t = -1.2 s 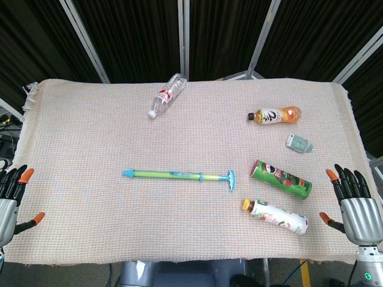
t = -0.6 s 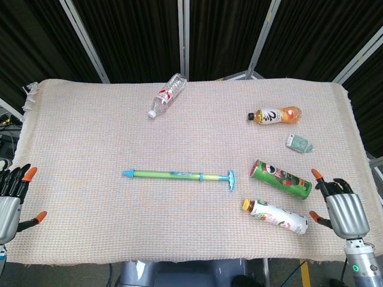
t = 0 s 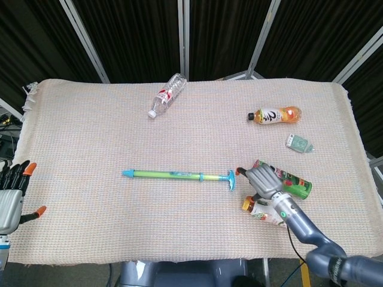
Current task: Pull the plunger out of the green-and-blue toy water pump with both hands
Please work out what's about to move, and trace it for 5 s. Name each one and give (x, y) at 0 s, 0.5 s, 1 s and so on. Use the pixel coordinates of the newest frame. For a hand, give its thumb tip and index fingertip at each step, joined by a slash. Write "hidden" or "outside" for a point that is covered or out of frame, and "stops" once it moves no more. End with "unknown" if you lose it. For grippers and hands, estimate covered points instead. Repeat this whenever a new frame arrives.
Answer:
green-and-blue toy water pump: (178, 176) (178, 176) (178, 176) (178, 179) (178, 180) (178, 180) (178, 179) (179, 178) (180, 173) (178, 168) (175, 165)
left robot hand: (45, 207)/(35, 163) (43, 205)/(32, 161) (44, 204)/(33, 161) (53, 201)/(46, 161) (93, 188)/(98, 162) (131, 187)/(138, 170) (141, 189)/(146, 175) (142, 186)/(146, 176) (132, 180)/(135, 170) (114, 176)/(116, 167) (97, 174)/(98, 165)
right robot hand: (248, 198)/(237, 174) (222, 183)/(217, 169) (223, 181)/(219, 172) (223, 181)/(221, 174) (224, 182)/(221, 175) (224, 182)/(221, 174) (224, 180)/(222, 174) (225, 177)/(223, 171) (230, 174)/(229, 167) (241, 168)/(241, 162) (251, 165)/(250, 158)

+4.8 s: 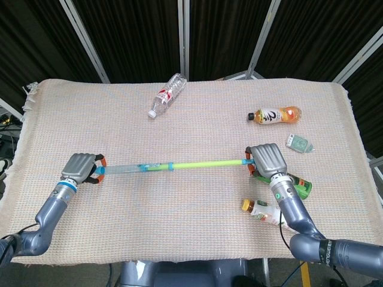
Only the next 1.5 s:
green-and-blue toy water pump: (177, 166) (172, 165) (171, 168) (172, 185)
left robot hand: (104, 175)/(105, 166) (88, 173)/(89, 164) (87, 174)/(88, 165) (73, 175)/(69, 135)
right robot hand: (249, 165)/(248, 158) (254, 164)/(253, 158) (252, 172)/(250, 152) (264, 176)/(260, 135)

